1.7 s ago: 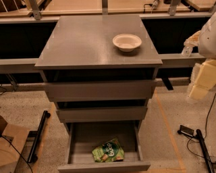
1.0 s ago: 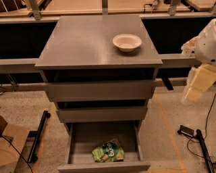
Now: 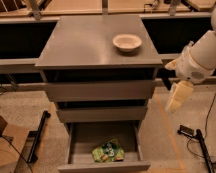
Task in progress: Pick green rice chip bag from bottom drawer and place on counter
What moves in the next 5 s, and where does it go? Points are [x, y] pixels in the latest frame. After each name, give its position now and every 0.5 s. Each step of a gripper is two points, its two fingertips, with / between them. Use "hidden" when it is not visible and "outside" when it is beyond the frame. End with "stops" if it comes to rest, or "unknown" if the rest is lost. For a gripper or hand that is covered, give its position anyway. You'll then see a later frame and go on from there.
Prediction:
robot gripper: [171, 112]/[168, 109] [154, 120]/[151, 117] [137, 128]/[135, 125] [135, 128]/[133, 126] [125, 133]/[124, 131] [115, 134]/[115, 132] [109, 138]/[109, 135] [104, 142]/[104, 140] [101, 146]/[101, 145] [99, 147]/[100, 147] [98, 147]/[99, 148]

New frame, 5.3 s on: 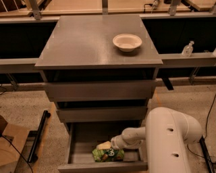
green rice chip bag: [109, 151] [109, 151] [109, 152] [109, 152] [109, 152] [108, 150] [105, 144] [105, 140] [109, 144] [122, 148] [135, 149]
robot gripper: [97, 148]/[98, 149] [97, 150]/[99, 153] [97, 152]/[100, 155] [99, 152]/[101, 154] [101, 151]/[102, 154] [100, 150]/[101, 152] [99, 144]/[100, 146] [101, 139]/[102, 141] [106, 142]/[107, 144] [118, 146]/[119, 148] [132, 146]/[132, 148]

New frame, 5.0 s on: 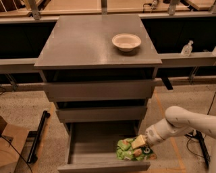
green rice chip bag: [135, 149] [138, 145] [142, 149] [149, 149] [155, 139] [160, 124] [165, 108] [174, 69] [168, 66] [147, 44] [118, 27]
robot gripper: [132, 146]/[132, 148] [134, 142]/[135, 144] [138, 148]/[138, 150] [144, 149]/[144, 152] [149, 140]/[150, 142] [155, 124]/[155, 127] [160, 109]/[161, 112] [169, 70]/[170, 73] [163, 67]/[164, 70] [143, 45]/[144, 48] [115, 27]/[116, 30]

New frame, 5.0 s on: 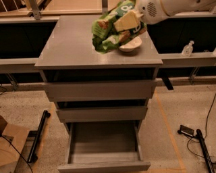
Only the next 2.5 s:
green rice chip bag: [118, 27] [98, 23] [83, 21] [78, 32] [74, 43] [71, 50]
robot gripper: [115, 27]/[116, 30] [95, 22]/[96, 25] [80, 21]/[81, 23] [72, 21]/[74, 23] [65, 21]/[68, 24] [60, 21]/[63, 24]

